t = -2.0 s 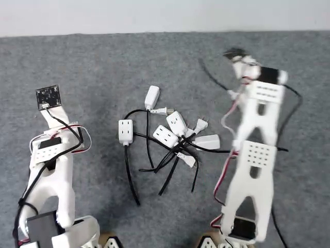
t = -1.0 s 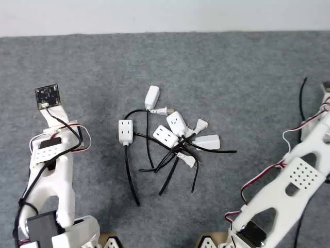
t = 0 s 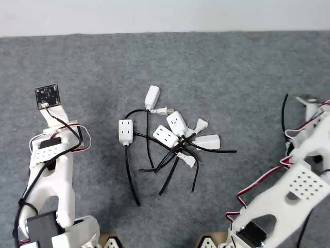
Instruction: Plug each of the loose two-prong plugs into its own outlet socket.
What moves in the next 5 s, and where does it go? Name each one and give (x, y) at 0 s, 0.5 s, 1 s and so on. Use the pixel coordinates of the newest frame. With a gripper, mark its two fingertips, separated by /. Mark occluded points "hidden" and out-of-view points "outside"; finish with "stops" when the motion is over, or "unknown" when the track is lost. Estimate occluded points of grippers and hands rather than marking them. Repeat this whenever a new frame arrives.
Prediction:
white two-prong plug with black cord: (290, 141) (290, 141) (291, 141) (295, 142) (298, 143) (298, 143) (298, 143) (298, 143) (298, 143) (297, 143) (292, 139)
right gripper: (300, 146)/(290, 150) (302, 142)/(288, 147) (303, 138)/(287, 143) (307, 132)/(290, 137) (311, 125)/(293, 130) (327, 146)/(311, 149) (325, 153)/(311, 154) (316, 146)/(298, 149) (312, 147)/(295, 153) (308, 148)/(293, 156) (302, 146)/(292, 151)

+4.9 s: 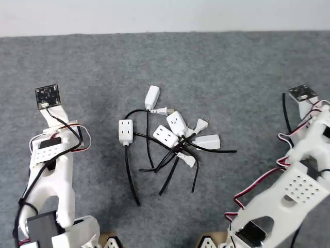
white two-prong plug with black cord: (294, 142) (284, 129) (221, 107) (166, 124) (137, 136) hidden hidden hidden hidden hidden hidden
left gripper: (59, 144)/(71, 142) (60, 145)/(72, 143) (82, 137)/(92, 141) (97, 142)/(105, 148) (108, 145)/(115, 151) (101, 141)/(108, 146) (68, 134)/(77, 135) (57, 132)/(66, 131) (53, 131)/(62, 129) stops
right gripper: (304, 149)/(294, 154) (294, 136)/(285, 142) (233, 118)/(223, 125) (179, 133)/(171, 140) (151, 143)/(143, 151) (161, 133)/(152, 138) (152, 128)/(143, 132) (144, 125)/(135, 129) (143, 126)/(134, 131) (139, 127)/(129, 132) (134, 127)/(124, 132)

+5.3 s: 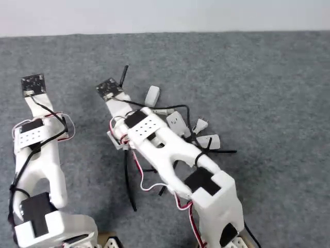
white two-prong plug with black cord: (122, 112) (125, 111) (130, 108) (131, 109) (129, 114) (131, 119) (132, 120) (132, 120) (133, 119) (140, 112) (162, 98)
white outlet socket with black cord: (125, 143) (124, 142) (127, 140) (129, 140) (129, 143) (133, 148) (135, 150) (135, 150) (136, 149) (143, 142) (164, 129)
right gripper: (130, 127)/(121, 133) (129, 130)/(119, 136) (132, 127)/(119, 134) (148, 121)/(132, 129) (169, 116)/(151, 124) (173, 111)/(155, 118) (145, 127)/(133, 139) (138, 137)/(130, 153) (136, 138)/(130, 153) (143, 131)/(137, 145) (164, 117)/(157, 131)

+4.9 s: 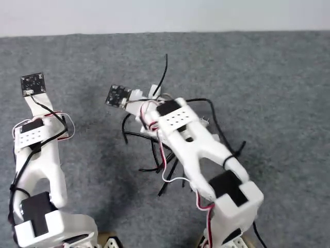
white two-prong plug with black cord: (152, 99) (205, 95) hidden hidden hidden hidden hidden hidden hidden hidden hidden
white outlet socket with black cord: (154, 129) (205, 127) hidden hidden hidden hidden hidden hidden hidden hidden hidden
left gripper: (51, 131)/(60, 129) (51, 131)/(60, 129) (51, 131)/(60, 129) (51, 131)/(60, 129) (51, 131)/(60, 129) (51, 131)/(60, 129) (51, 131)/(60, 129) (59, 130)/(69, 129) (102, 128)/(114, 128) (140, 134)/(156, 129) (156, 137)/(174, 129)
right gripper: (154, 117)/(147, 132) (205, 115)/(195, 128) (288, 133)/(279, 143) outside outside (326, 140)/(307, 142) (246, 128)/(228, 133) (183, 124)/(171, 134) (188, 125)/(177, 135) (209, 130)/(196, 137) (217, 132)/(203, 139)

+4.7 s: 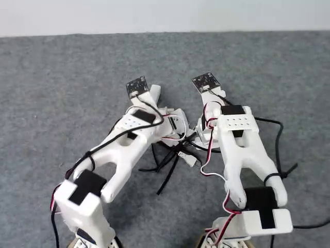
white outlet socket with black cord: (171, 140) (171, 141) (171, 141) (167, 144) (166, 145) (165, 146) (160, 146) stops
white two-prong plug with black cord: (180, 154) (179, 155) (179, 155) (177, 160) (176, 165) (176, 166) (176, 166) (177, 163) (179, 158) stops
left gripper: (155, 137)/(173, 129) (157, 137)/(174, 130) (156, 142)/(174, 136) (156, 138)/(171, 132) (157, 134)/(171, 131) (159, 139)/(170, 137) (153, 137)/(162, 135) (147, 134)/(159, 134) (142, 137)/(161, 138) (146, 143)/(166, 141) (148, 142)/(165, 139)

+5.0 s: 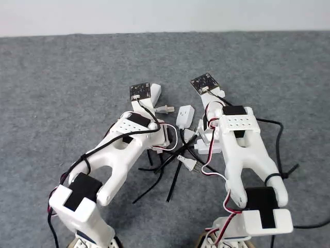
white outlet socket with black cord: (158, 146) (161, 148) (150, 150) (119, 167) (114, 168) (115, 166) stops
white two-prong plug with black cord: (179, 158) (180, 159) (180, 159) (180, 159) (180, 159) (180, 159) (180, 159) (182, 157) (185, 150) (172, 145) (148, 143)
left gripper: (148, 142)/(165, 139) (152, 144)/(169, 144) (142, 145)/(158, 145) (110, 160)/(127, 160) (104, 159)/(122, 159) (104, 154)/(123, 154) (94, 146)/(114, 146) (84, 141)/(101, 142) (79, 144)/(93, 144) (81, 147)/(92, 149) (88, 149)/(98, 152)
right gripper: (217, 133)/(204, 139) (217, 134)/(204, 141) (217, 135)/(202, 142) (215, 138)/(200, 147) (208, 145)/(194, 156) (199, 153)/(186, 165) (193, 158)/(183, 171) (194, 157)/(186, 167) (197, 154)/(190, 162) (185, 151)/(177, 159) (162, 149)/(155, 157)

